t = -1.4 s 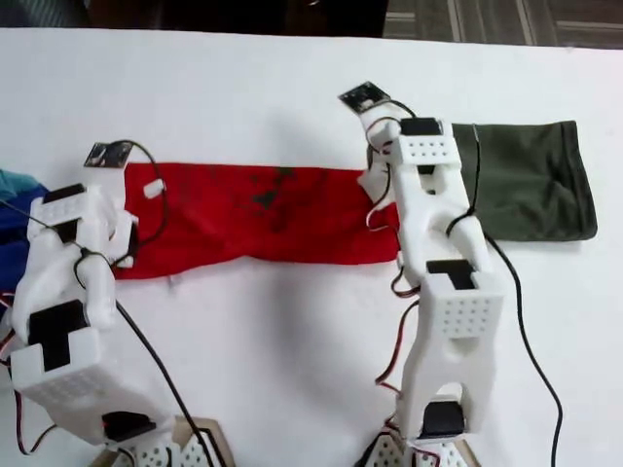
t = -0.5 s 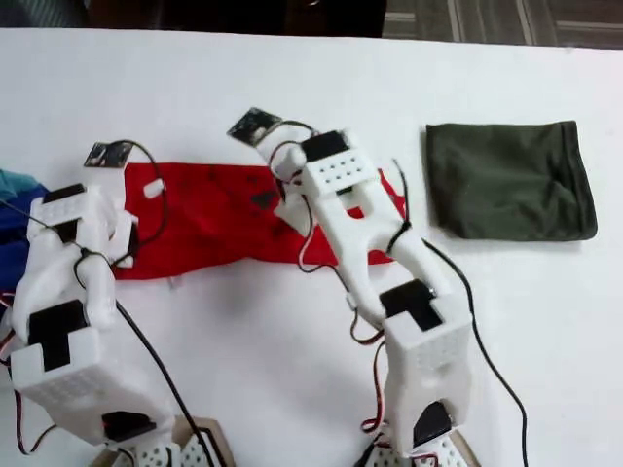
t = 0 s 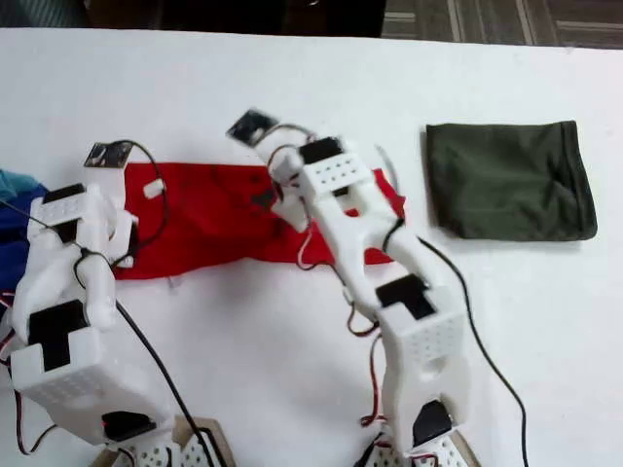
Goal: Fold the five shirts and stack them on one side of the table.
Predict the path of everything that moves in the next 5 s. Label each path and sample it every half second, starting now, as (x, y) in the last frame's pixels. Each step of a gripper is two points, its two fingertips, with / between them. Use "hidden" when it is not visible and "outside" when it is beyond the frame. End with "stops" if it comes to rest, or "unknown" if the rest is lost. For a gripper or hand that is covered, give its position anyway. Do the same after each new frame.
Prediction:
red shirt: (253, 217) (253, 217) (253, 217) (253, 217) (254, 217) (242, 220) (231, 223) (262, 219) (295, 215) (303, 215) (306, 216)
left gripper: (128, 250)/(119, 249) (127, 241)/(114, 234) (127, 233)/(108, 219) (128, 229)/(106, 210) (135, 226)/(119, 211) (114, 224)/(107, 216) (120, 217)/(113, 212) (218, 206)/(209, 200) (305, 204)/(296, 196) (320, 209)/(312, 199) (311, 214)/(302, 203)
right gripper: (299, 231)/(309, 225) (346, 260)/(358, 252) (394, 289)/(408, 279) (425, 322)/(440, 312) (442, 345)/(457, 335) (447, 363)/(461, 357) (444, 373)/(458, 369) stops

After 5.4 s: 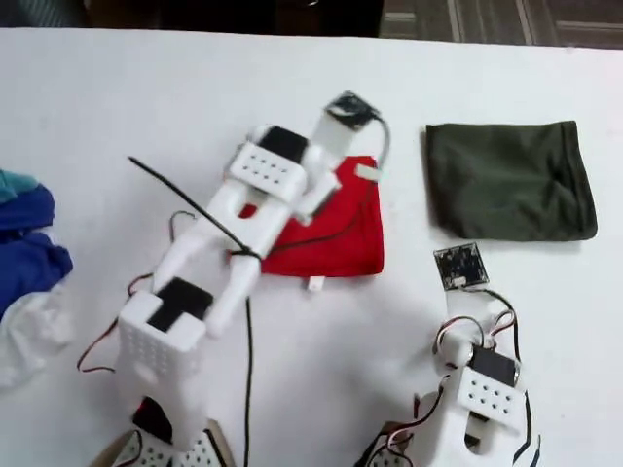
red shirt: (308, 217) (308, 217) (308, 217) (308, 217) (308, 217) (308, 217) (307, 218) (306, 220) (305, 223) (344, 194) (394, 178)
left gripper: (304, 219)/(294, 205) (262, 214)/(248, 202) (221, 209)/(203, 199) (182, 234)/(162, 225) (148, 302)/(130, 298) (141, 316)/(124, 312) stops
right gripper: (444, 374)/(458, 370) (447, 359)/(462, 356) (451, 345)/(467, 342) (427, 310)/(448, 306) (362, 242)/(392, 237) (329, 210)/(359, 206) (316, 198)/(342, 195) (320, 203)/(339, 200) (323, 207)/(335, 204) (360, 180)/(371, 176) (413, 165)/(422, 160)

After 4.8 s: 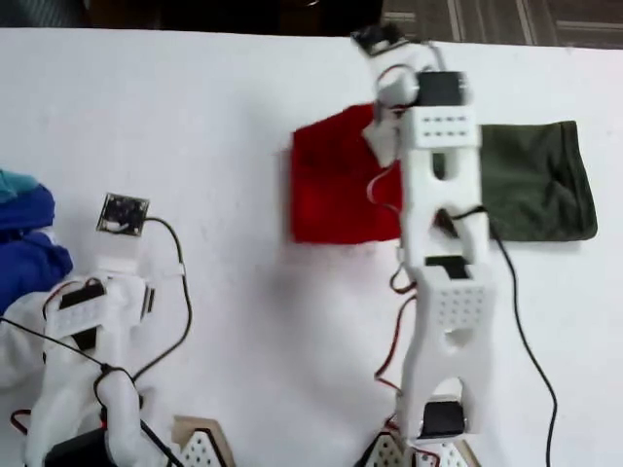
red shirt: (368, 177) (433, 179) (499, 181) (513, 181) stops
left gripper: (141, 316)/(124, 312) (141, 316)/(124, 312) (141, 316)/(124, 312) (141, 316)/(124, 312) (141, 316)/(124, 312) (141, 316)/(124, 312) (141, 316)/(124, 312) (141, 316)/(124, 312) (141, 315)/(124, 312) (97, 280)/(70, 282) (34, 208)/(14, 224)
right gripper: (383, 163)/(392, 159) (458, 167)/(467, 162) (533, 171)/(542, 166) (543, 171)/(555, 165) (569, 144)/(590, 145) (536, 165)/(561, 165) (511, 195)/(534, 191) (471, 235)/(493, 228) (458, 262)/(479, 253) (427, 320)/(447, 310) (408, 352)/(428, 342)

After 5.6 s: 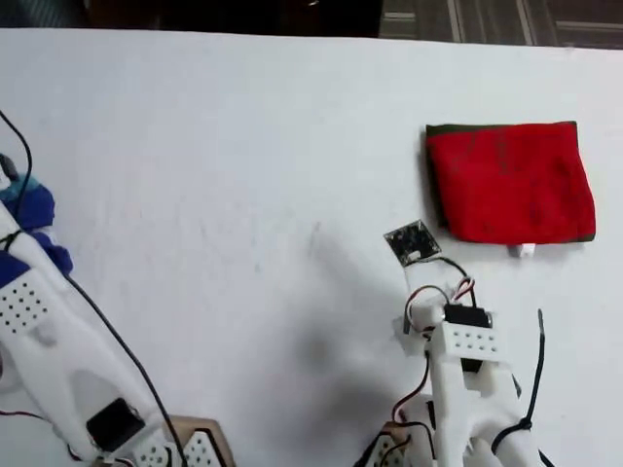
teal shirt: (13, 186) (12, 191) (83, 130) (210, 178) (230, 245) (215, 270) (211, 272) (211, 272) (211, 272) (209, 273) (219, 247)
left gripper: (14, 175)/(0, 201) (15, 185)/(1, 198) (93, 110)/(83, 113) (186, 193)/(174, 190) (153, 299)/(141, 289) (121, 338)/(111, 328) (117, 342)/(106, 333) (117, 342)/(106, 333) (117, 342)/(106, 333) (116, 341)/(105, 332) (104, 317)/(90, 312)
right gripper: (407, 353)/(426, 343) (407, 353)/(426, 343) (407, 353)/(426, 343) (407, 353)/(426, 343) (408, 351)/(427, 341) (394, 280)/(416, 269) (316, 214)/(341, 202) (236, 224)/(258, 211) (211, 242)/(227, 229) (214, 238)/(223, 232) (262, 178)/(273, 172)

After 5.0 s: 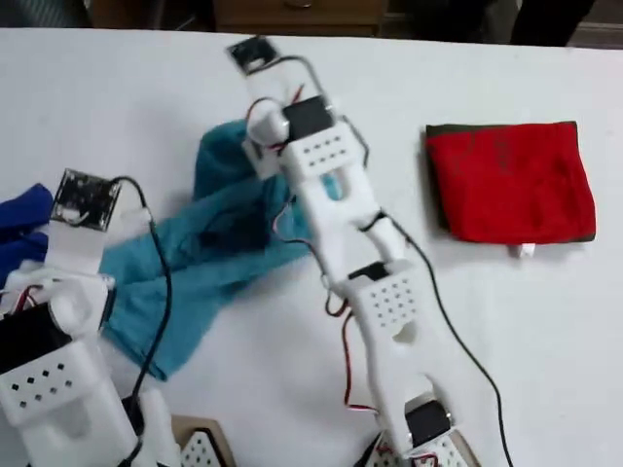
teal shirt: (219, 247) (270, 224) (286, 243) (303, 262) (305, 268) (308, 272) (309, 273) (313, 273) (315, 273) (313, 273) (309, 277)
left gripper: (104, 317)/(90, 312) (99, 229)/(78, 224) (138, 215)/(118, 207) (177, 202)/(158, 190) (212, 215)/(197, 199) (208, 229)/(199, 215) (209, 223)/(198, 213) (229, 231)/(211, 214) (224, 222)/(215, 214) (192, 226)/(184, 220) (128, 279)/(121, 273)
right gripper: (262, 178)/(273, 172) (312, 155)/(325, 150) (356, 219)/(369, 215) (400, 283)/(413, 280) (411, 314)/(424, 312) (424, 331)/(437, 328) (426, 329)/(441, 326) (432, 318)/(450, 315) (436, 307)/(455, 304) (427, 265)/(453, 265) (380, 214)/(409, 210)

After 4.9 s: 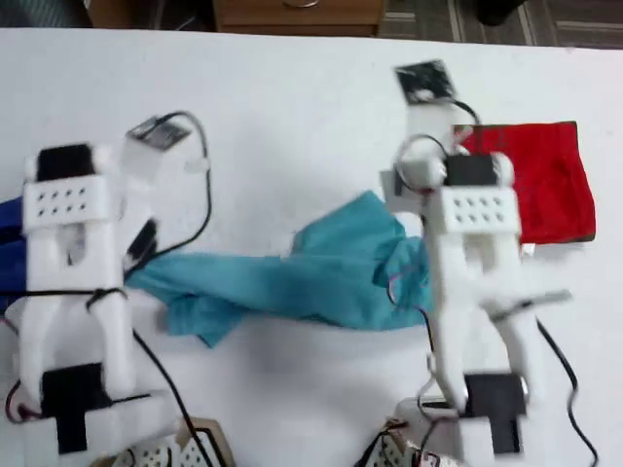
teal shirt: (311, 275) (305, 283) (299, 291) (291, 290) (279, 254) (266, 218) (262, 219) (268, 257) (269, 265) (271, 272) (269, 276)
left gripper: (129, 276)/(123, 270) (120, 290)/(113, 285) (111, 304)/(104, 299) (103, 305)/(95, 301) (97, 256)/(89, 252) (92, 207)/(83, 203) (109, 211)/(100, 205) (145, 271)/(136, 260) (158, 300)/(147, 274) (171, 329)/(159, 289) (198, 348)/(183, 315)
right gripper: (388, 211)/(419, 207) (345, 225)/(371, 219) (301, 238)/(323, 230) (275, 241)/(293, 232) (316, 203)/(332, 195) (356, 164)/(371, 158) (370, 176)/(384, 171) (361, 244)/(374, 238) (377, 280)/(389, 274) (392, 316)/(404, 309) (392, 316)/(404, 309)

